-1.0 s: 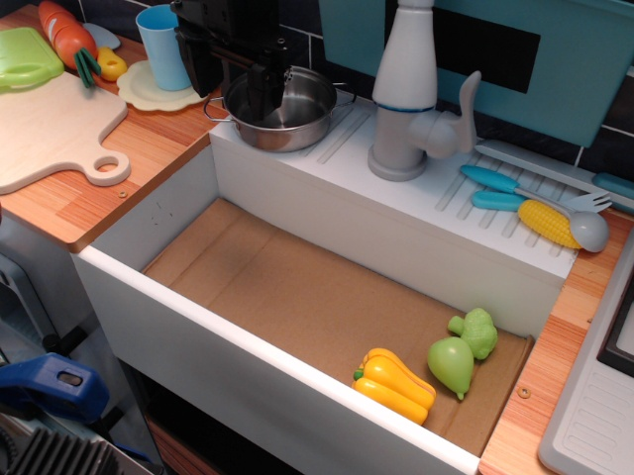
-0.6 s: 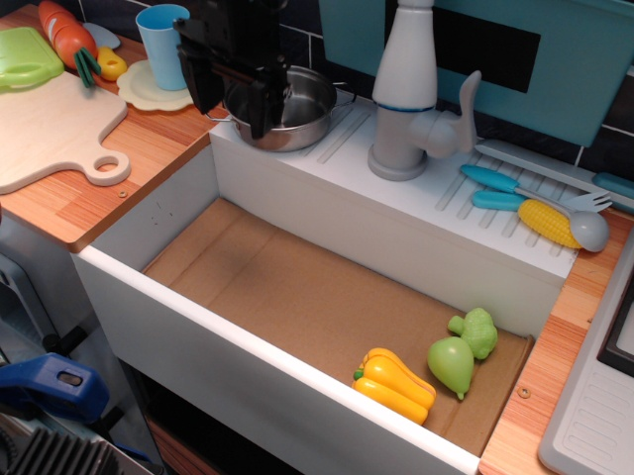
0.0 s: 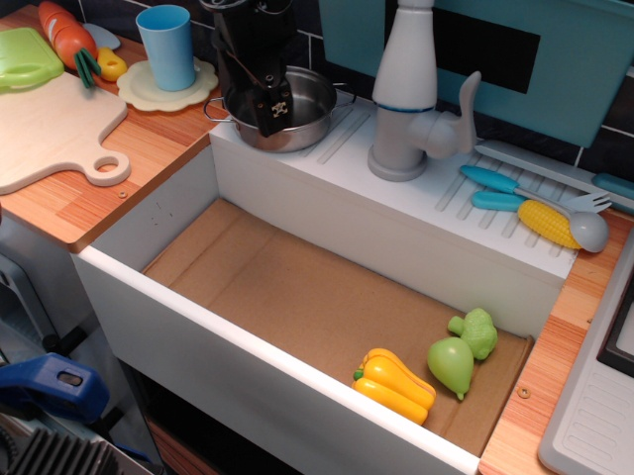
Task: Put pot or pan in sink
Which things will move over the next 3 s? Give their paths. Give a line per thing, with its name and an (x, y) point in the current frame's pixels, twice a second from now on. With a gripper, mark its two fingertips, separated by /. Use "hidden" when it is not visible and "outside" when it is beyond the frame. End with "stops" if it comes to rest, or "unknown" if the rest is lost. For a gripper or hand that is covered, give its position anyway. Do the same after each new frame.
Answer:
small steel pot: (280, 109) (280, 109) (280, 109) (263, 132) (245, 156) (229, 180) (220, 208)
black robot gripper: (238, 107)/(267, 134) (255, 109)/(277, 140) (267, 123)/(279, 156) (267, 151)/(278, 175) (267, 179)/(277, 193) (267, 207)/(275, 213) (266, 232)/(274, 237)

